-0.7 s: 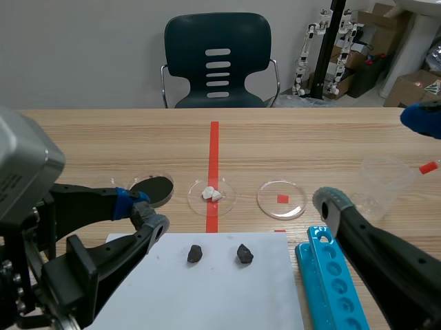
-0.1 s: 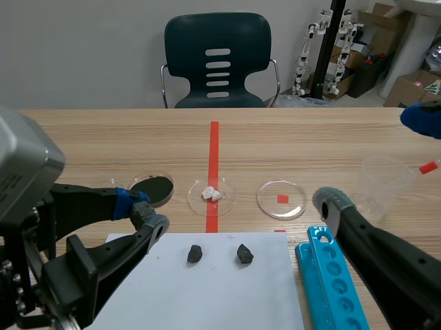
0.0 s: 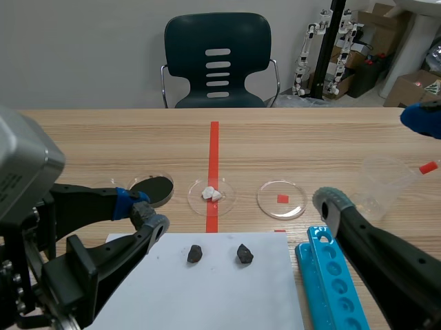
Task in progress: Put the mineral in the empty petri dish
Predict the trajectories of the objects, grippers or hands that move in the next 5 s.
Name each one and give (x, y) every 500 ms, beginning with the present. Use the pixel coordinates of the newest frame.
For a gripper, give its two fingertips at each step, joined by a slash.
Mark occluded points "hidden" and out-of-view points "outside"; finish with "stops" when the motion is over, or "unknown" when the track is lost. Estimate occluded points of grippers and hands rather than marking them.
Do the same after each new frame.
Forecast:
dark gray mineral rock: (142, 215) (142, 215) (142, 216) (141, 217) (134, 223) (117, 233) hidden hidden hidden hidden hidden
robot's left gripper: (143, 204)/(154, 216) (143, 204)/(154, 216) (143, 204)/(154, 216) (143, 207)/(154, 218) (141, 210)/(152, 221) (116, 215)/(127, 221) (104, 220)/(114, 222) (112, 190)/(122, 191) (109, 182)/(118, 182) (98, 190)/(107, 190) (102, 189)/(110, 189)

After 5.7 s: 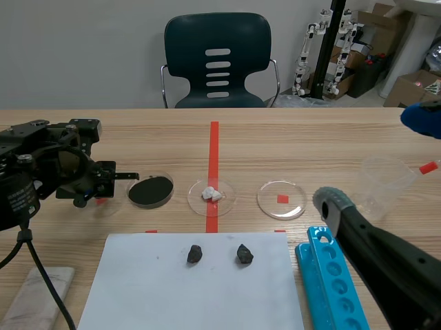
robot's left gripper: (94, 188)/(103, 187) (95, 193)/(104, 192) (88, 193)/(110, 191) (86, 192)/(112, 191) (84, 179)/(111, 177) (85, 163)/(123, 162) (75, 158)/(127, 157) (75, 158)/(127, 157) stops

